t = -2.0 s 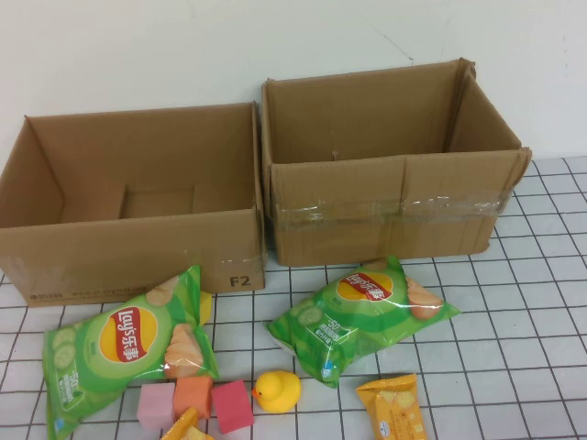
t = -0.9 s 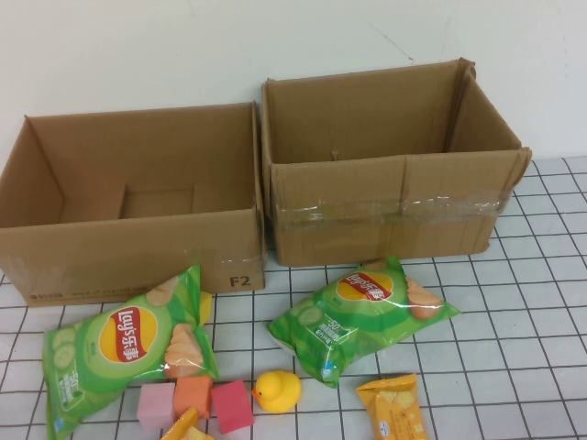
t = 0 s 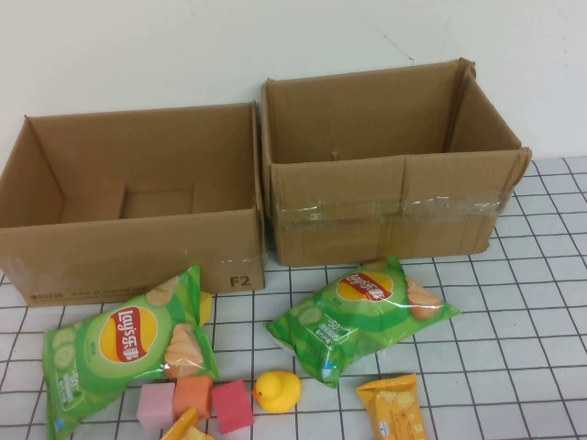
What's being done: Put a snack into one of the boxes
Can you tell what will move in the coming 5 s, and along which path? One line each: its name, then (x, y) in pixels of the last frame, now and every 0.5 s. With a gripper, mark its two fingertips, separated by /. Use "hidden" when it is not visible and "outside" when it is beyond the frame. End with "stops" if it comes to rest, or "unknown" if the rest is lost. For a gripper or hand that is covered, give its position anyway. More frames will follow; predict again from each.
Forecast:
green Lay's chip bag: (127, 346) (127, 346) (127, 346) (127, 346) (127, 346) (127, 346) (127, 346) (127, 346) (127, 346) (131, 346) (128, 368)
robot's left gripper: outside outside outside outside outside outside (45, 336)/(45, 336) (19, 314)/(19, 314) (24, 330)/(56, 291) (59, 336)/(95, 298) (80, 328)/(86, 321)

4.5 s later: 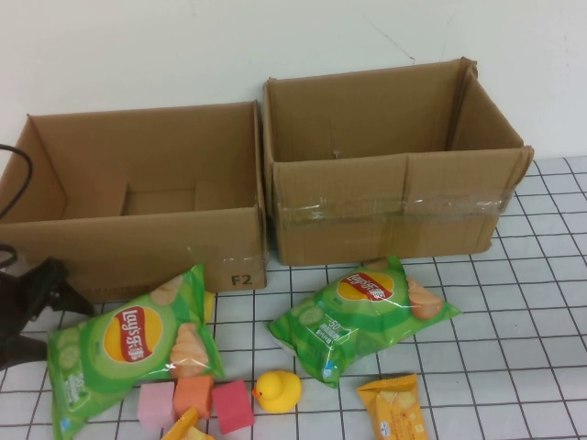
green Lay's chip bag: (131, 346) (128, 368) (126, 391) (113, 393) (106, 335) (96, 188) (82, 127) (83, 103) (107, 137) (130, 170) (130, 170)
small orange snack packet: (193, 437) hidden hidden hidden hidden (209, 438) stops
red foam cube: (232, 406) (237, 409) (241, 412) stops
robot's left gripper: (59, 336)/(95, 298) (80, 328)/(86, 321) (89, 338)/(90, 337) (78, 303)/(79, 302) (98, 243)/(98, 243) (60, 41)/(60, 41) outside (8, 14)/outside (69, 22)/(71, 22) (43, 120)/(43, 120) (160, 397)/(162, 398)
robot's right gripper: outside outside outside outside outside outside outside outside outside outside (585, 379)/(585, 379)

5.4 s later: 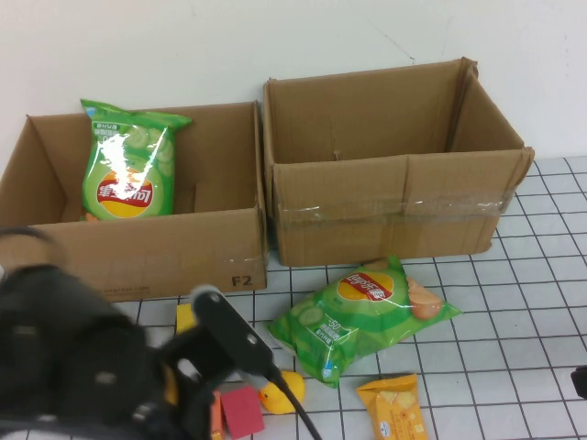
robot's left gripper: (183, 428)/outside outside outside outside outside outside outside outside outside outside outside
robot's right gripper: (585, 379)/(585, 379) (584, 378)/(584, 378) (583, 378)/(583, 378) (578, 376)/(578, 376) (577, 377)/(577, 377) (574, 374)/(574, 374) (570, 375)/(570, 375) (564, 372)/(564, 372) (563, 373)/(563, 373) (561, 370)/(561, 370) (559, 367)/(559, 367)

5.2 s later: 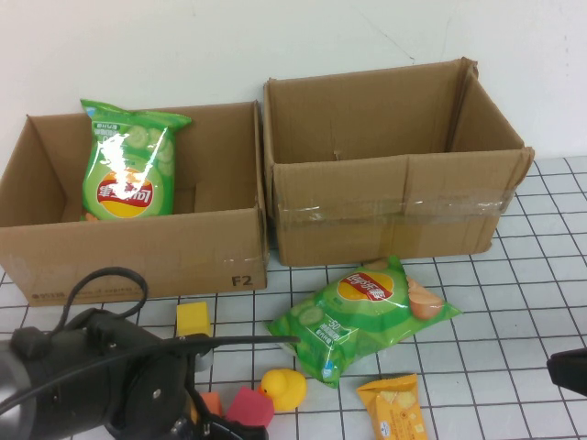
robot's left gripper: outside outside outside (181, 415)/(229, 416) (237, 110)/(286, 112) (303, 65)/(342, 77) (312, 71)/(356, 83) (296, 45)/(298, 45) outside (96, 190)/(96, 191) (192, 330)/(192, 330)

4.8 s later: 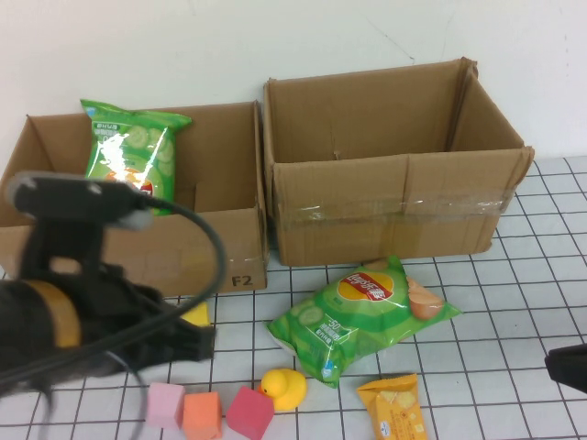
small orange snack packet: (396, 417) (396, 417) (396, 417) (396, 417) (396, 417) (396, 417) (404, 420) (406, 320) (411, 223) (419, 132) (424, 78)
robot's left gripper: (171, 315)/(171, 315) (181, 310)/(181, 310) (102, 360)/(102, 360) (90, 365)/(90, 365) (90, 365)/(90, 365) (88, 366)/(88, 366) (85, 363)/(85, 363) (86, 359)/(86, 359) (83, 362)/(83, 362) (82, 364)/(82, 364) (72, 375)/(72, 375)
robot's right gripper: (556, 363)/(556, 363) (564, 374)/(568, 369) (469, 387)/(477, 375) (398, 372)/(444, 357) (378, 385)/(425, 371) (367, 407)/(413, 395) (373, 418)/(408, 406) (393, 393)/(426, 374) (409, 189)/(439, 159) (412, 58)/(444, 24) (398, 102)/(428, 75)

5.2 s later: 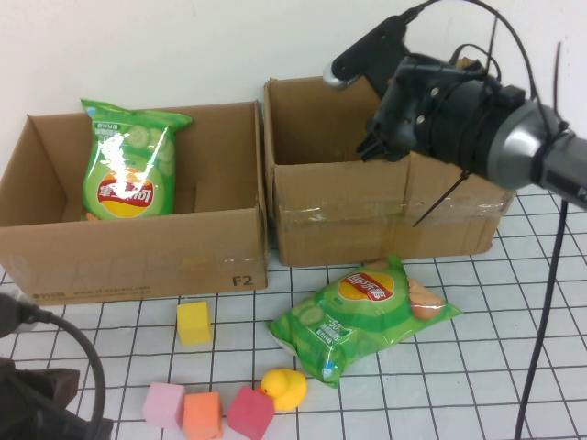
green Lay's chip bag: (360, 317) (360, 317) (360, 317) (360, 317) (360, 317) (360, 317) (360, 317) (357, 316) (351, 313) (336, 309) (352, 233)
robot's left gripper: (70, 378)/(70, 378) (78, 377)/(79, 377) (91, 353)/(91, 353) (91, 344)/(92, 344) (96, 360)/(96, 360) (100, 368)/(100, 368) (97, 372)/(97, 372) (94, 375)/(95, 375) (91, 381)/(91, 381) (86, 388)/(87, 388) (85, 380)/(85, 380)
robot's right gripper: (399, 118)/(439, 90) (421, 85)/(468, 55) (510, 30)/(529, 17) (510, 218)/(510, 218) (463, 327)/(463, 327) (467, 281)/(479, 316) (442, 289)/(448, 336) (423, 263)/(431, 305) (417, 274)/(421, 288) (394, 262)/(395, 263) (415, 188)/(415, 188)

